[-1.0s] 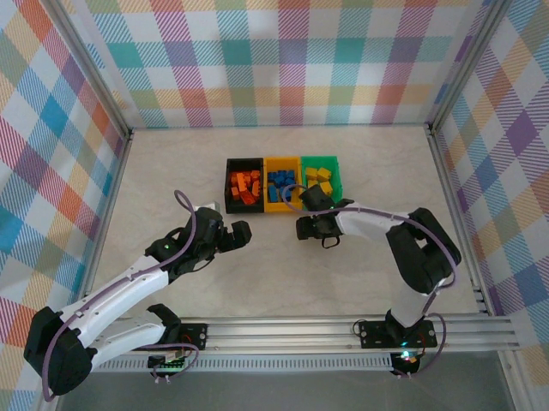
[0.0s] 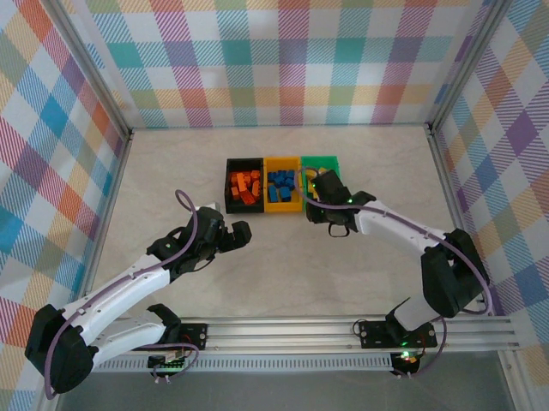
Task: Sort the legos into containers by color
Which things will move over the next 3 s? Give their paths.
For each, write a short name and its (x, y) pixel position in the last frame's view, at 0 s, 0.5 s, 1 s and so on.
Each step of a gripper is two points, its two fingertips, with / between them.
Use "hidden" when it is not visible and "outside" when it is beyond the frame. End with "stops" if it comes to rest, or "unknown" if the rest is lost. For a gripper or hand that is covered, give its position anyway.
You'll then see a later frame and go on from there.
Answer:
robot's left gripper: (216, 238)/(244, 229) (216, 238)/(244, 230) (207, 224)/(237, 215) (166, 198)/(196, 188) (174, 209)/(202, 206) (173, 203)/(202, 201) (173, 203)/(202, 200)
robot's right gripper: (313, 210)/(322, 209) (316, 183)/(332, 183) (318, 183)/(349, 184) (334, 199)/(364, 202) (350, 193)/(381, 198) (371, 204)/(401, 208) (364, 199)/(393, 200)

